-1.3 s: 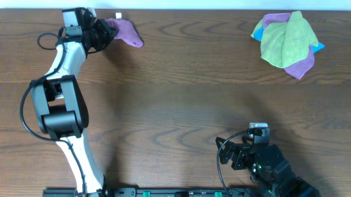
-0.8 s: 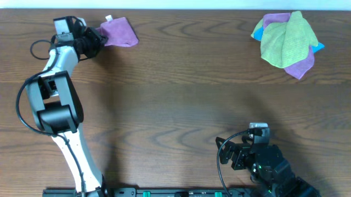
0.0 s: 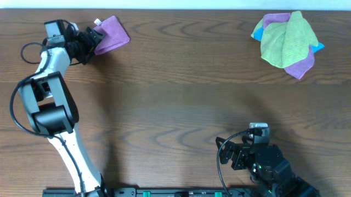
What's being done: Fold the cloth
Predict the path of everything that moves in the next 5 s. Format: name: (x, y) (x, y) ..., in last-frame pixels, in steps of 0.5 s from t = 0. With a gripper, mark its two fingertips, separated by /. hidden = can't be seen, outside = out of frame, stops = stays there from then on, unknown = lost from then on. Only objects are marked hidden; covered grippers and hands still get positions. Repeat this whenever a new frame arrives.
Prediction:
robot's left gripper: (93, 52)/(103, 36) (82, 56)/(94, 41) (74, 62)/(96, 50) (67, 73)/(92, 61) (75, 101)/(102, 95) (88, 121)/(115, 120) (99, 130)/(125, 135) (90, 138)/(116, 137) (87, 142)/(113, 139) (91, 141)/(117, 139) (91, 141)/(117, 139)

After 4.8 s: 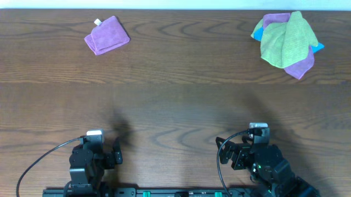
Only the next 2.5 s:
robot's right gripper: (218, 139)/(242, 138) (222, 134)/(247, 135) (237, 126)/(265, 126) (243, 132)/(271, 132) stops

